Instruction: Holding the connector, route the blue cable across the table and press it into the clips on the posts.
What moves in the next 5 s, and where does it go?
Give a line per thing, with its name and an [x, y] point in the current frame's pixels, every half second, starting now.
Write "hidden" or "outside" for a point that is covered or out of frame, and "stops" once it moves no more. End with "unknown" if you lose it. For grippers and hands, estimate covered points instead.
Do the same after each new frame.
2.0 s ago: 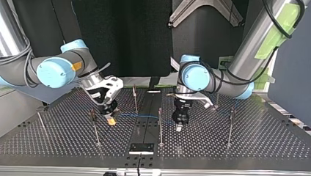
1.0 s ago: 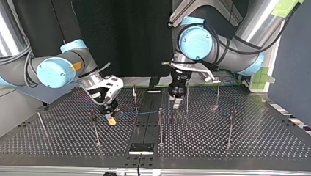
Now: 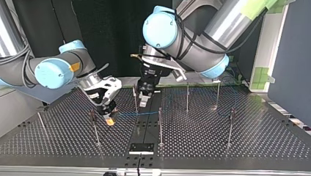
blue cable with connector: [187, 99] [187, 99] [187, 99] [187, 99] [186, 99] [185, 98] [183, 97] [181, 95] [181, 94] stops
robot's left gripper: [141, 101] [142, 110] [139, 117] [143, 117] [141, 115] [146, 105] [142, 94] [142, 82] [143, 82] [145, 87] [144, 95]
robot's right gripper: [114, 117] [114, 117] [114, 117] [114, 117] [114, 117] [115, 111] [115, 99] [116, 90] [118, 81] [114, 83] [111, 86]

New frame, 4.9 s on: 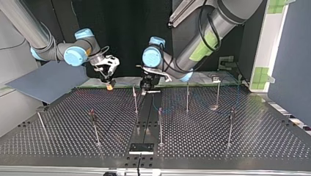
robot's left gripper: [143, 94] [146, 97] [147, 101] [148, 95] [142, 83] [131, 74] [124, 72] [124, 76] [119, 85] [120, 93] [124, 91]
robot's right gripper: [112, 85] [109, 89] [105, 91] stops

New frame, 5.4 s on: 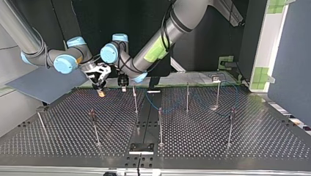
blue cable with connector: [175, 96] [173, 96] [170, 97] [163, 99] [160, 100] [160, 101] stops
robot's left gripper: [124, 90] [123, 93] [121, 98] [119, 104] [112, 117] [109, 122] [106, 126] [109, 129] [113, 130] [113, 126] [112, 117]
robot's right gripper: [104, 91] [103, 92] [95, 99] [78, 106] [73, 108] [74, 110] [69, 114] stops

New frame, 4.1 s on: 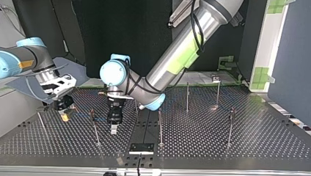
robot's left gripper: [113, 131] [112, 125] [112, 114] [110, 104] [120, 106] [129, 100] [139, 97] [144, 89] [148, 81] [147, 72] [151, 61]

